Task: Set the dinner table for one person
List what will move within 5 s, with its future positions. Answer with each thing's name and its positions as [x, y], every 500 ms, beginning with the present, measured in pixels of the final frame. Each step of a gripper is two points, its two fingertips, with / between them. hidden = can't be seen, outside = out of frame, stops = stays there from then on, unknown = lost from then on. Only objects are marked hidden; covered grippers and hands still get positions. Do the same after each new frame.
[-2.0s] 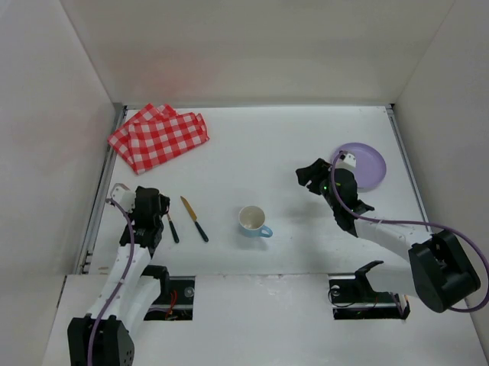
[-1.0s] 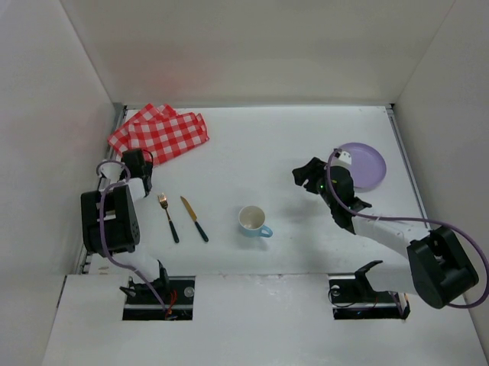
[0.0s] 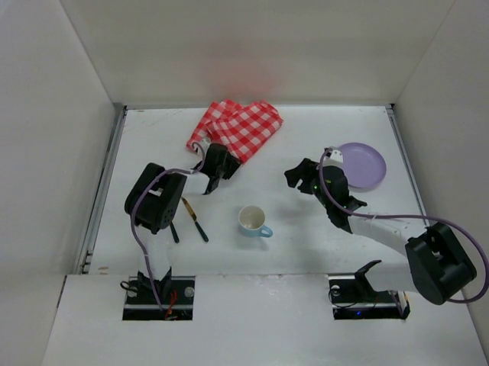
red checkered cloth: [237, 130] [241, 131] [239, 132] [239, 132] [239, 132] [237, 135] [252, 141] [254, 152] [254, 157] stops
robot's left gripper: [237, 166]/[241, 162] [208, 154]/[215, 145] [189, 168]/[192, 158] [190, 163]/[192, 153] [197, 154]/[199, 145] [198, 154]/[198, 152] [201, 163]/[201, 161] [198, 179]/[199, 176] [195, 177]/[199, 171] [187, 186]/[193, 178] [194, 183]/[195, 181]
robot's right gripper: [286, 172]/[300, 176] [274, 164]/[277, 164] [219, 133]/[239, 129] [216, 143]/[232, 137] [228, 135]/[228, 134] [250, 138]/[250, 138] [283, 156]/[283, 156] [299, 186]/[301, 187] [290, 184]/[304, 191] [288, 193]/[300, 202] [300, 186]/[300, 186]

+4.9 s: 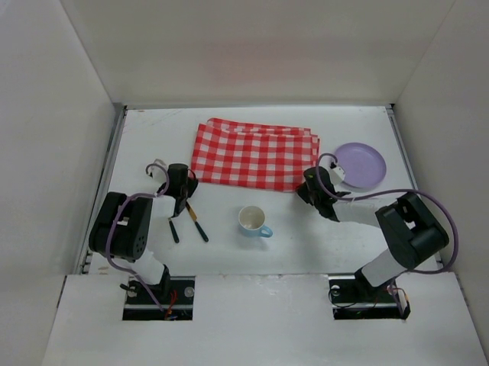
red checkered cloth: [254, 155] [265, 162] [265, 162] [265, 162] [265, 162] [265, 162] [266, 161] [263, 165] stops
purple plate: [358, 165] [358, 165] [358, 165] [358, 165] [358, 165] [358, 165] [352, 165] [336, 147] [278, 152] [254, 162] [252, 165]
robot's left gripper: [194, 182]/[195, 180] [195, 196]/[197, 194] [201, 196]/[207, 188] [206, 190]/[208, 187] [205, 195]/[206, 194] [202, 196]/[208, 188] [209, 186]/[211, 184] [205, 196]/[207, 193] [197, 188]/[203, 182] stops
robot's right gripper: [298, 187]/[298, 187] [313, 189]/[313, 189] [311, 178]/[322, 189] [342, 180]/[351, 192] [362, 184]/[369, 197] [363, 182]/[367, 189] [365, 183]/[365, 184] [359, 167]/[359, 167] [292, 164]/[292, 164] [278, 167]/[279, 167] [274, 164]/[289, 170]

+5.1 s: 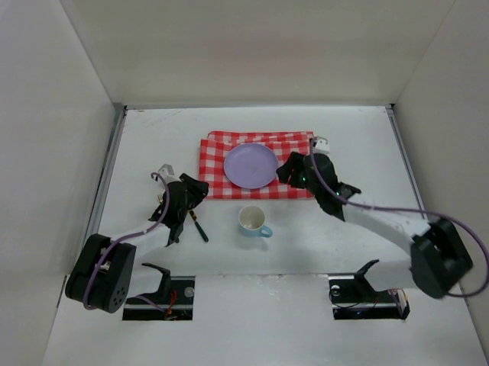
light blue mug: [253, 221] [253, 221] [255, 220] [268, 196] [298, 139] stops
robot's left gripper: [200, 189]/[206, 183] [201, 189]/[207, 183] [200, 188]/[207, 182] [199, 187]/[206, 181] [198, 187]/[205, 182] [201, 189]/[208, 184] [200, 190]/[208, 184] [199, 187]/[201, 186] [168, 174]/[171, 171] [150, 184]/[154, 178] [151, 186]/[155, 180]
robot's right gripper: [277, 171]/[289, 173] [264, 232]/[277, 223] [260, 235]/[268, 228] [267, 220]/[270, 218] [299, 150]/[302, 150] [299, 144]/[302, 144] [293, 140]/[304, 141] [286, 143]/[289, 143] [207, 225]/[214, 220] [198, 227]/[205, 223] [204, 231]/[205, 231]

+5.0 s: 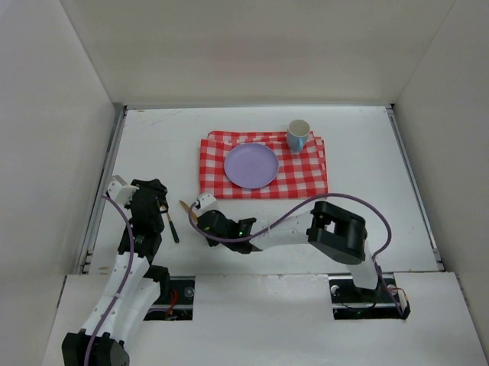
gold knife with dark handle: [196, 220] [270, 174] [282, 168] [285, 169] stops
gold fork with dark handle: [169, 218] [169, 218] [169, 218] [169, 218] [169, 218] [169, 218] [169, 218] [174, 211] [206, 173] [215, 165] [215, 166]
robot's left gripper: [151, 186]/[155, 180] [178, 190]/[183, 184] [188, 187]/[193, 182] [188, 189]/[193, 184] [179, 191]/[185, 186] [164, 218]/[171, 211] [168, 231]/[174, 226] [173, 222]/[176, 220] [213, 173]/[216, 172] stops
robot's right gripper: [206, 231]/[207, 230] [269, 187]/[270, 187] [293, 184]/[294, 184] [288, 177]/[290, 177] [284, 169]/[301, 170] [278, 181]/[296, 181] stops

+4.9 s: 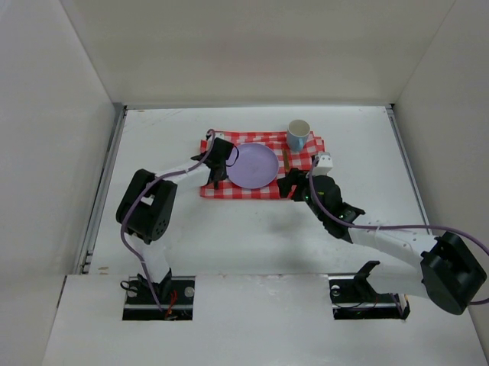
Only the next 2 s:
robot's left gripper: [214, 175]/[218, 175] [204, 166]/[214, 164] [163, 202]/[172, 194] [167, 206]/[176, 198] [170, 205]/[179, 197]
robot's right gripper: [278, 180]/[296, 180] [286, 178]/[299, 179] [330, 172]/[336, 176] [328, 173]/[339, 182] [332, 172]/[343, 182]

